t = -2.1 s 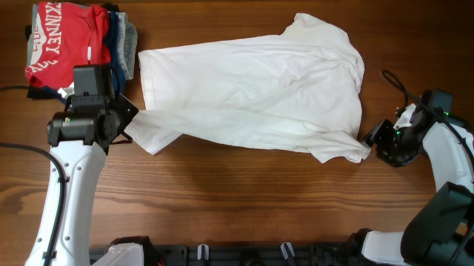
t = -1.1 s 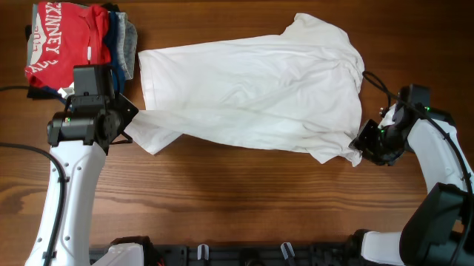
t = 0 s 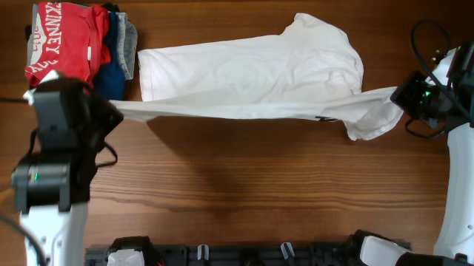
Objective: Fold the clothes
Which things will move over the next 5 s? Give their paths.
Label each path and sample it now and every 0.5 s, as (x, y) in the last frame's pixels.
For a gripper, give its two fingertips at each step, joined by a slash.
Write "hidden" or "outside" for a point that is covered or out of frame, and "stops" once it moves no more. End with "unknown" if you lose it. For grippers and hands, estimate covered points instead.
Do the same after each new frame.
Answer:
white t-shirt with black print: (263, 81) (260, 90) (258, 99) stops
robot's left gripper: (103, 105)/(103, 105) (107, 136)/(107, 136) (112, 157)/(113, 157) (121, 145)/(121, 145) (120, 139)/(120, 139) (118, 122)/(118, 121) (120, 116)/(120, 116) (108, 129)/(133, 109) (111, 90)/(143, 72) (144, 70)/(174, 59) (135, 76)/(165, 64)
robot's right gripper: (396, 93)/(396, 94) (416, 92)/(417, 93) (395, 92)/(395, 92) (370, 95)/(370, 95) (364, 81)/(364, 81) (362, 73)/(362, 73) (359, 81)/(359, 81) (352, 78)/(368, 82) (353, 37)/(377, 39) (334, 31)/(356, 32) (332, 31)/(353, 32)

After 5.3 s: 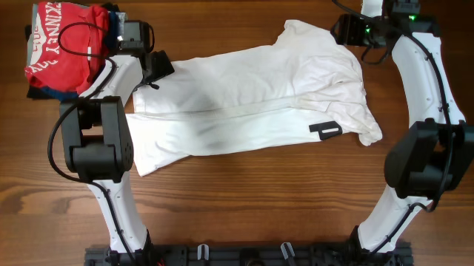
robot's left gripper: (135, 80)/(162, 67) (132, 79)/(160, 65) (130, 85)/(159, 71) (130, 64)/(156, 51) (135, 68)/(160, 59) (145, 72)/(145, 72) (146, 81)/(146, 81) stops
robot's right gripper: (332, 30)/(354, 31) (332, 30)/(354, 31) (333, 29)/(354, 30) (333, 29)/(354, 30) (333, 29)/(354, 30) (333, 29)/(354, 29) (325, 14)/(345, 14) (328, 25)/(346, 29) (324, 34)/(340, 39) (322, 33)/(331, 36) (326, 33)/(329, 34)

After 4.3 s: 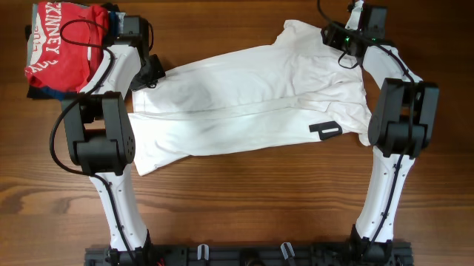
robot's left gripper: (148, 81)/(148, 81) (148, 81)/(148, 81) (147, 85)/(147, 85) (142, 75)/(142, 75) (143, 78)/(143, 78) (143, 79)/(144, 79) (144, 79)/(144, 79) (143, 79)/(144, 79) (144, 79)/(144, 79) (143, 78)/(143, 78) (140, 93)/(140, 93)
robot's right gripper: (322, 32)/(336, 36) (322, 38)/(324, 39) (337, 19)/(340, 19) (329, 5)/(345, 6) (315, 24)/(330, 25) (313, 32)/(328, 32) (315, 29)/(329, 29) (317, 30)/(327, 30) (322, 32)/(322, 32) (336, 8)/(336, 8) (351, 44)/(351, 44)

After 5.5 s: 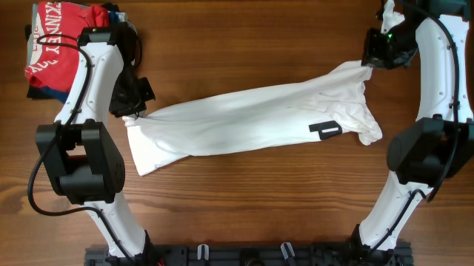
white t-shirt with black print: (255, 121) (256, 124) (256, 126) (256, 126) (256, 126) (256, 126) (256, 126) (256, 126) (256, 126) (250, 126) (227, 124)
robot's left gripper: (139, 118)/(139, 118) (143, 147)/(143, 147) (127, 152)/(161, 140) (118, 146)/(152, 129) (120, 161)/(150, 138) (124, 158)/(148, 133) (118, 161)/(144, 138) (122, 155)/(145, 141) (140, 138)/(140, 138) (128, 132)/(128, 132) (102, 116)/(102, 116)
robot's right gripper: (363, 64)/(363, 64) (365, 100)/(366, 100) (354, 103)/(374, 107) (338, 86)/(355, 89) (316, 71)/(338, 72) (315, 71)/(337, 71) (315, 70)/(337, 70) (315, 69)/(337, 69) (315, 69)/(337, 69) (315, 68)/(316, 68) (311, 84)/(311, 84)

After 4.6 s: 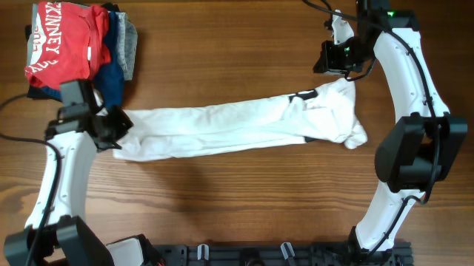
white t-shirt with black print: (240, 125) (223, 124) (248, 123) (252, 122) (257, 122) stops
robot's left gripper: (119, 125)/(119, 125) (101, 115)/(101, 115) (164, 101)/(165, 101) (209, 106)/(210, 106) (209, 109)/(233, 105) (193, 107)/(225, 99) (198, 114)/(209, 112) (197, 124)/(208, 122) (209, 123)/(209, 123) (232, 141)/(263, 143) (216, 118)/(247, 116)
robot's right gripper: (315, 71)/(315, 71) (310, 84)/(311, 84) (310, 81)/(310, 81) (310, 81)/(310, 81) (309, 80)/(311, 80) (308, 77)/(312, 78) (307, 76)/(313, 77) (307, 76)/(313, 77) (306, 75)/(313, 75) (306, 77)/(315, 78) (314, 95)/(346, 99)

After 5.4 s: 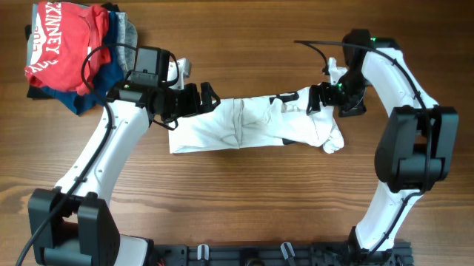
robot's left gripper: (188, 109)/(219, 101) (187, 112)/(218, 106) (187, 112)/(218, 106) (185, 112)/(216, 106) (171, 112)/(204, 104) (130, 111)/(161, 94) (128, 111)/(159, 94) (120, 111)/(152, 94) (100, 115)/(130, 94) stops
robot's right gripper: (308, 113)/(338, 115) (300, 115)/(321, 117) (320, 111)/(320, 111) (337, 96)/(338, 96) (289, 97)/(290, 96) (255, 107)/(261, 105) (233, 117)/(253, 110) (247, 107)/(268, 97) (232, 110)/(247, 93) (224, 109)/(232, 99) (222, 107)/(222, 106)

